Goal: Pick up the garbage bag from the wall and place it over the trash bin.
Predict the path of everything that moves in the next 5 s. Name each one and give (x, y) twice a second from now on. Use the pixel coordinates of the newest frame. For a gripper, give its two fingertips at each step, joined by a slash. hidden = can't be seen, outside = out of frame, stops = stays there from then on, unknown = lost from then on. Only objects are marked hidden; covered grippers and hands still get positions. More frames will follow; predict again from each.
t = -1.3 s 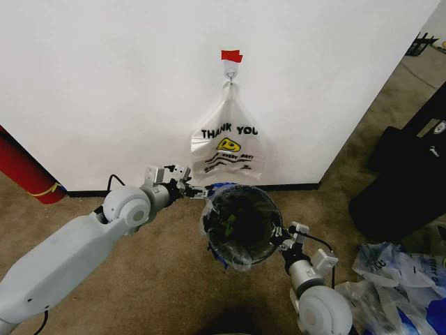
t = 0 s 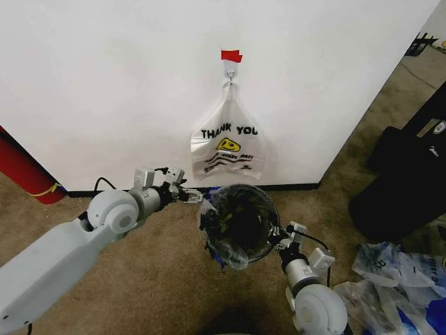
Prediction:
trash bin lined with a clear bag: (238, 226) (245, 224) (252, 222) (241, 226) (231, 231) stops
robot's left gripper: (187, 180)/(209, 189) (172, 178)/(196, 187) (166, 169)/(192, 169) (109, 178)/(137, 175) (99, 202)/(131, 200) (102, 205)/(133, 201) (103, 204)/(134, 200) (104, 204)/(135, 200) (122, 204)/(152, 202) (126, 201)/(158, 200) (119, 202)/(151, 201)
robot's right gripper: (270, 218)/(270, 218) (271, 216)/(271, 216) (292, 222)/(291, 222) (273, 228)/(273, 228) (256, 231)/(256, 231) (260, 228)/(260, 228) (261, 228)/(253, 224) (279, 222)/(259, 213) (336, 211)/(302, 208) (358, 212)/(319, 208) (353, 213)/(315, 208)

